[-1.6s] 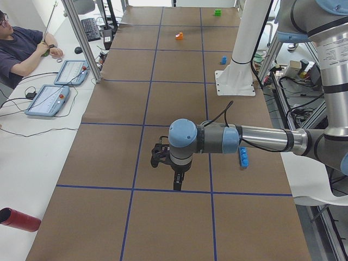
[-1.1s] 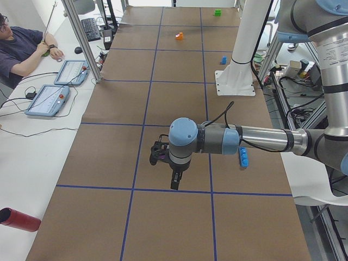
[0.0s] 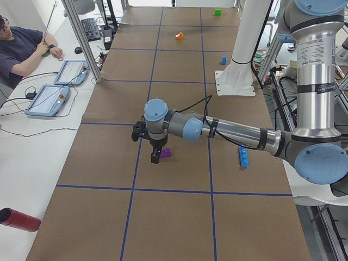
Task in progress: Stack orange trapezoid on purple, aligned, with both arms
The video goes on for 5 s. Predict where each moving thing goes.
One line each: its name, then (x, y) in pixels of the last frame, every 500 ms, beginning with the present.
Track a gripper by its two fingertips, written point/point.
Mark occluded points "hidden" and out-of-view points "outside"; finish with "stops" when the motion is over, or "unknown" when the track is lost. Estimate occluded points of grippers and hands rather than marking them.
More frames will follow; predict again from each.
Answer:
purple trapezoid block: (165, 153) (163, 154) (161, 155) (160, 151) (159, 145) (160, 130) (168, 109) (175, 88) (179, 79) (180, 80) (182, 80)
robot's left gripper: (157, 161)/(162, 145) (163, 157)/(164, 143) (168, 160)/(168, 146) (168, 159)/(168, 149) (167, 147)/(167, 142) (167, 121)/(168, 117) (173, 94)/(174, 91) (182, 82)/(182, 79) (184, 81)/(185, 78) stops

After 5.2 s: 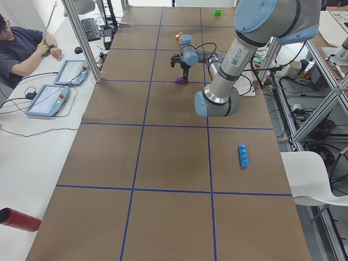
orange trapezoid block: (179, 36) (179, 36) (179, 36) (179, 36) (179, 36) (179, 36) (179, 36) (178, 38) (175, 39) (170, 40) (174, 49)
robot's left gripper: (186, 83)/(187, 80) (186, 83)/(187, 78) (185, 82)/(186, 74) (182, 94)/(186, 85) (168, 118)/(176, 108) (166, 126)/(175, 115) (166, 126)/(175, 115) (166, 127)/(175, 115) (159, 140)/(169, 127) (159, 169)/(168, 153) (165, 180)/(171, 161)
robot's right gripper: (173, 8)/(172, 4) (173, 8)/(172, 3) (172, 10)/(172, 5) (171, 21)/(171, 16) (171, 32)/(172, 27) (175, 38)/(175, 33) (178, 40)/(178, 35) (178, 40)/(177, 38) (173, 42)/(173, 40) (168, 45)/(168, 43) (172, 56)/(173, 53)

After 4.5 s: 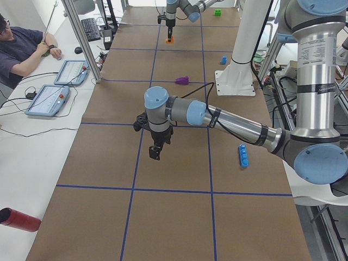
orange trapezoid block: (170, 40) (175, 50) (179, 60) (184, 69) (185, 71) (185, 72) (185, 72) stops
robot's left gripper: (160, 171)/(169, 155) (165, 179)/(171, 160) stops
robot's right gripper: (167, 46)/(168, 44) (173, 56)/(173, 54) (180, 68)/(181, 66) (183, 73)/(184, 70) (183, 73)/(184, 71) (183, 74)/(184, 72) stops

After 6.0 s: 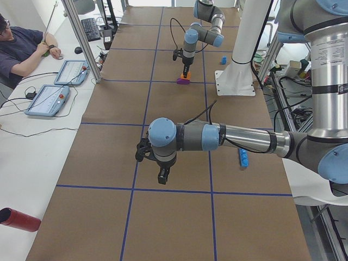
robot's left gripper: (165, 180)/(171, 160) (165, 180)/(171, 160) (165, 180)/(171, 160) (166, 181)/(171, 162) (165, 185)/(171, 166) (162, 184)/(168, 165) (164, 186)/(170, 167) (163, 186)/(169, 167) (162, 185)/(168, 166) (163, 186)/(169, 167) (164, 187)/(170, 168)
robot's right gripper: (185, 79)/(185, 76) (185, 79)/(185, 76) (183, 82)/(185, 74) (174, 75)/(177, 68) (163, 58)/(165, 52) (163, 35)/(163, 30) (170, 14)/(168, 9) (178, 3)/outside (181, 2)/outside stops

